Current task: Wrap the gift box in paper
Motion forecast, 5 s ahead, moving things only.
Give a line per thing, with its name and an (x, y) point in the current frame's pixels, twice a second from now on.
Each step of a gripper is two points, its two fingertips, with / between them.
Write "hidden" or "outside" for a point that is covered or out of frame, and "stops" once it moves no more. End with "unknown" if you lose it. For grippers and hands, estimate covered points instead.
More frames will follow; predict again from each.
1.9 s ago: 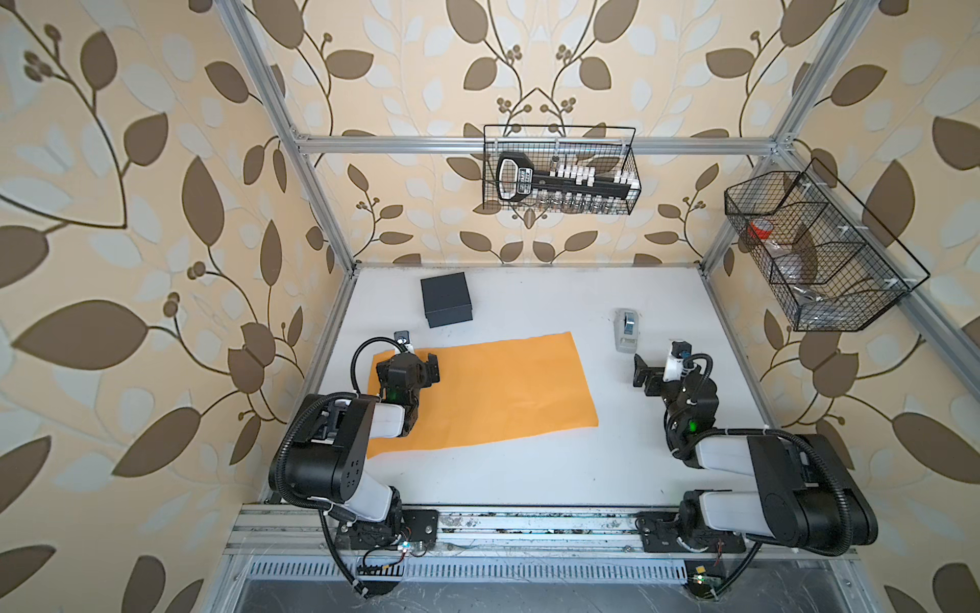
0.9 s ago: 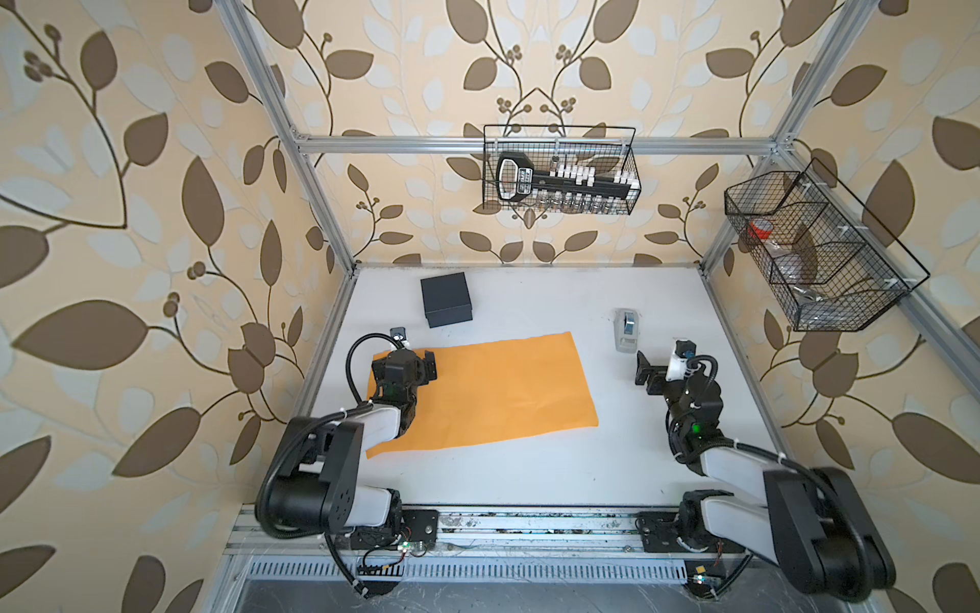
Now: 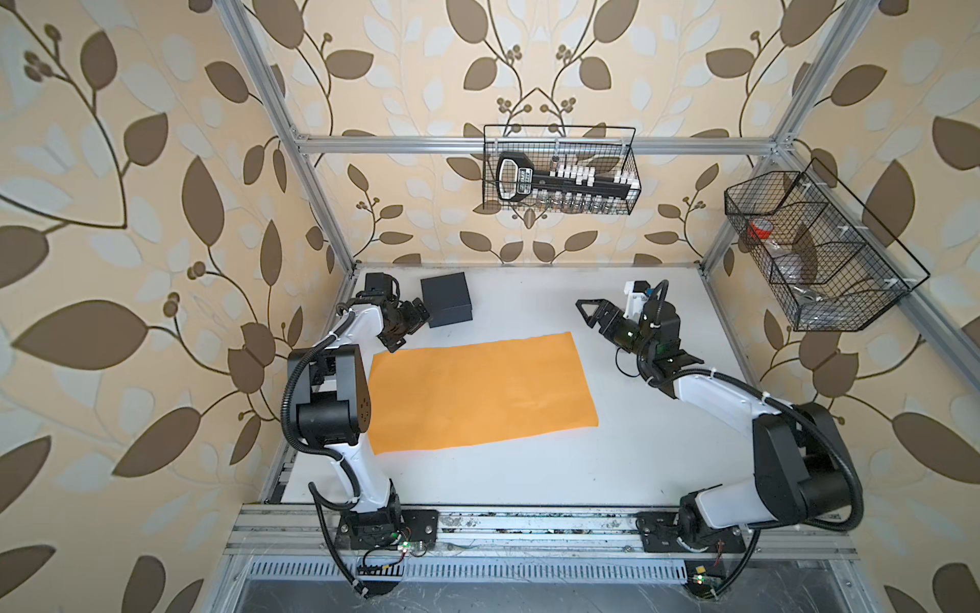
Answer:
dark blue gift box: (447, 299) (447, 299) (447, 299) (453, 297) (470, 299) (479, 308) (485, 315) (484, 311) (481, 313) (476, 353) (473, 375)
left gripper: (427, 308)/(406, 340) (431, 294)/(415, 325) (435, 287)/(420, 317) (444, 282)/(429, 311) (461, 285)/(446, 313) (469, 288)/(454, 317) (475, 290)/(460, 320) (472, 285)/(458, 316) (469, 284)/(454, 313) (465, 330)/(448, 361) (464, 350)/(445, 381)
right gripper: (577, 302)/(602, 300) (507, 279)/(528, 276) (469, 282)/(485, 277) (470, 280)/(481, 274) (484, 297)/(496, 290) (497, 302)/(506, 293) (506, 306)/(514, 296) (501, 304)/(512, 294) (506, 313)/(513, 301) (493, 347)/(503, 331) (488, 372)/(500, 358)

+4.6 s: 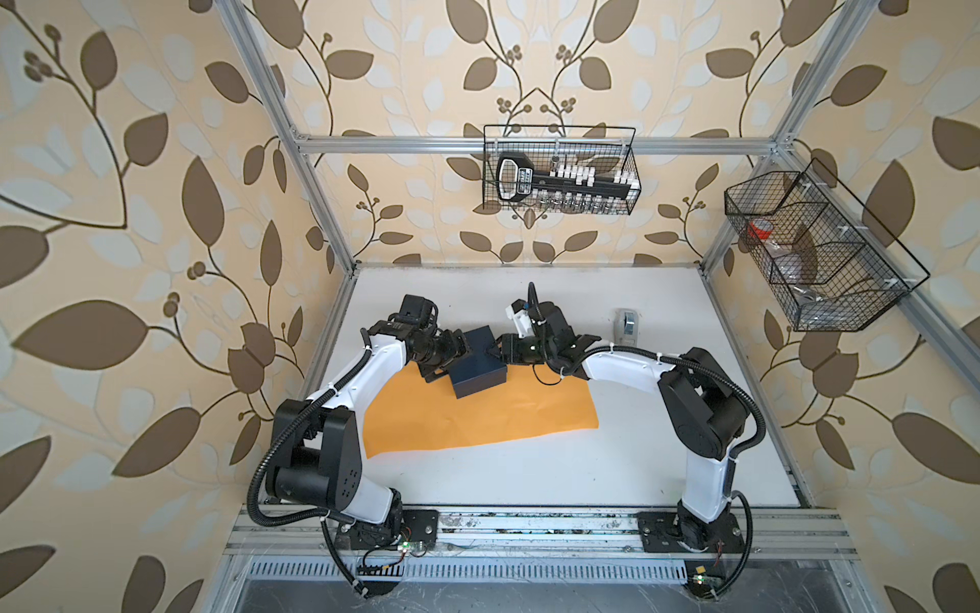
dark blue gift box: (475, 362) (473, 379) stops
left gripper: (464, 340)/(447, 371) (464, 352)/(444, 383) (465, 356)/(446, 388) (467, 357)/(447, 391) (468, 358)/(447, 393) (469, 357)/(443, 391) (467, 361)/(442, 393) (458, 394)/(462, 418) (479, 418)/(493, 435) (484, 412)/(493, 428) (482, 409)/(492, 425)
right gripper: (490, 354)/(501, 337) (487, 377)/(499, 363) (488, 380)/(502, 365) (490, 382)/(504, 366) (490, 382)/(504, 366) (502, 379)/(518, 366) (526, 381)/(543, 372) (559, 409)/(580, 398) (567, 425)/(591, 415) stops

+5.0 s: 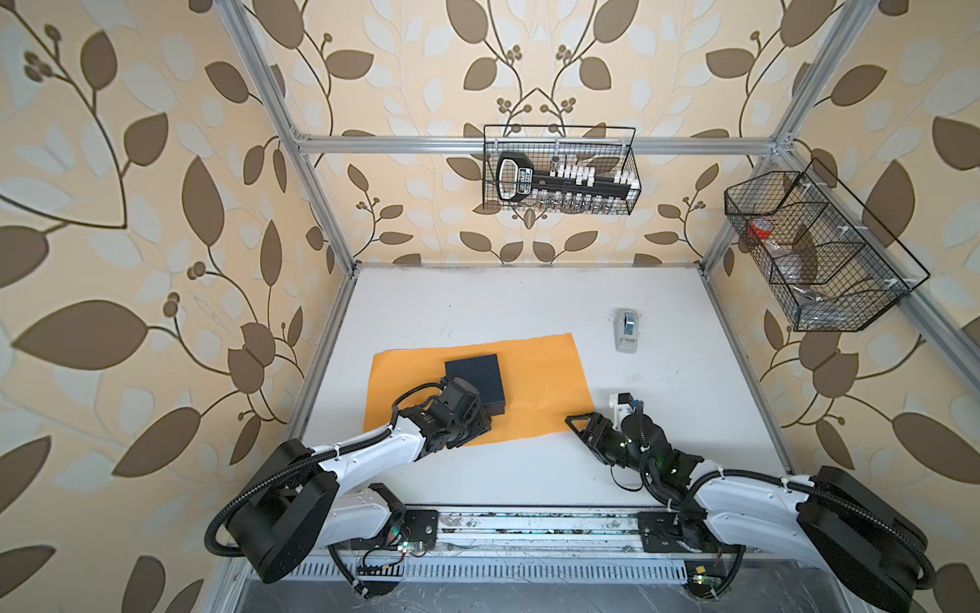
dark blue gift box: (475, 386) (474, 384) (473, 383) (473, 383) (474, 383) (475, 383) (475, 383) (479, 382) (487, 383) (507, 387) (510, 388)
orange wrapping paper: (479, 392) (478, 391) (478, 391) (478, 391) (478, 391) (478, 391) (478, 391) (482, 388) (490, 389) (509, 393) (514, 396)
left gripper: (482, 409)/(492, 425) (482, 407)/(492, 423) (481, 405)/(490, 421) (473, 389)/(484, 409) (466, 366)/(474, 391) (462, 363)/(459, 385) (464, 358)/(454, 382) (466, 352)/(452, 380) (468, 352)/(456, 379) (478, 365)/(472, 390) (470, 385)/(477, 407)
right gripper: (565, 418)/(594, 414) (564, 417)/(594, 413) (565, 416)/(594, 411) (573, 410)/(599, 405) (578, 401)/(602, 396) (570, 397)/(591, 389) (562, 385)/(583, 375) (567, 384)/(584, 374) (580, 387)/(589, 380) (602, 393)/(608, 388) (614, 383)/(627, 373)

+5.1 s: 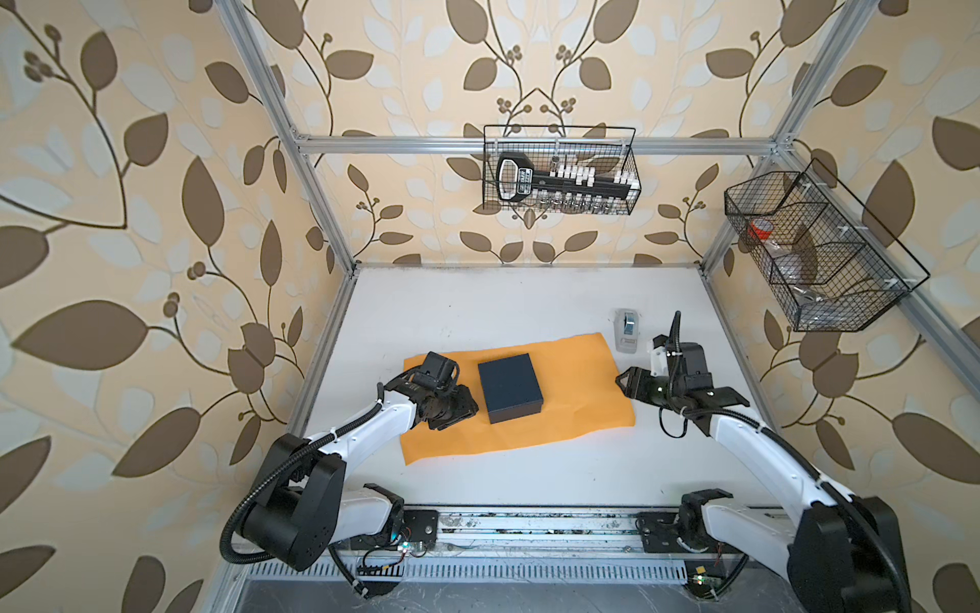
left gripper: (467, 389)/(478, 411) (466, 391)/(477, 412) (465, 393)/(475, 414) (464, 394)/(475, 415) (471, 378)/(476, 399) (484, 365)/(482, 387) (491, 361)/(487, 382) (496, 358)/(494, 379) (500, 359)/(498, 379) stops
right gripper: (616, 380)/(631, 369) (586, 391)/(599, 381) (557, 401)/(567, 392) (536, 410)/(546, 399) (565, 389)/(582, 379) (608, 393)/(627, 381) (612, 391)/(631, 379) (607, 386)/(625, 375) (604, 390)/(623, 379) (606, 400)/(626, 389) (608, 409)/(629, 398)

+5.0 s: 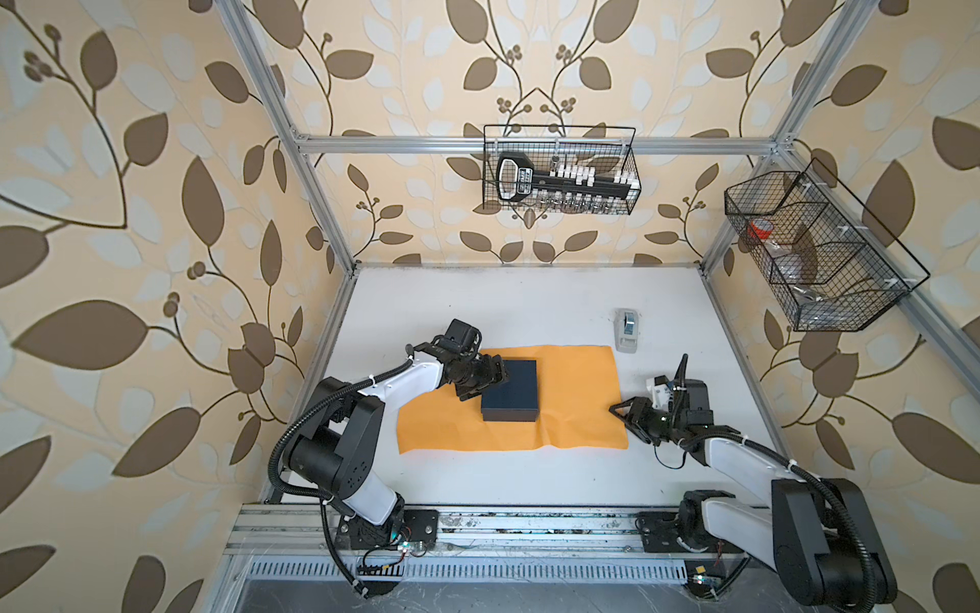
orange wrapping paper: (511, 398) (511, 398) (509, 397) (496, 396) (482, 394) (476, 395) (476, 395) (475, 397) (476, 397) stops
left gripper: (502, 360)/(502, 382) (502, 360)/(502, 382) (501, 360)/(501, 382) (501, 361)/(502, 382) (493, 359)/(483, 390) (484, 356)/(464, 386) (495, 365)/(475, 386) (493, 372)/(482, 385) (495, 377)/(487, 383) stops
right gripper: (608, 409)/(629, 398) (608, 407)/(626, 397) (602, 390)/(610, 386) (570, 379)/(575, 376) (524, 386)/(529, 383) (501, 391)/(505, 388) (495, 400)/(499, 395) (490, 402)/(496, 395) (490, 395)/(507, 379) (539, 380)/(557, 365) (537, 382)/(556, 368)

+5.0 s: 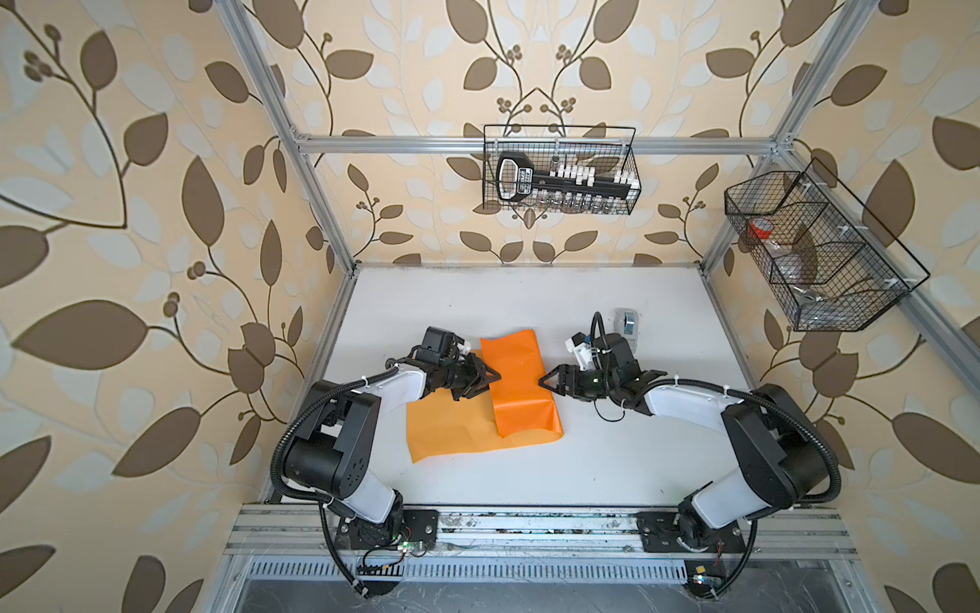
left gripper: (501, 375)/(495, 382) (503, 374)/(497, 380) (506, 373)/(500, 379) (505, 372)/(499, 379) (505, 372)/(499, 379) (505, 371)/(499, 379) (498, 373)/(489, 385) (475, 385)/(453, 415) (476, 438)/(452, 471) (459, 434)/(442, 465) (455, 423)/(449, 431)

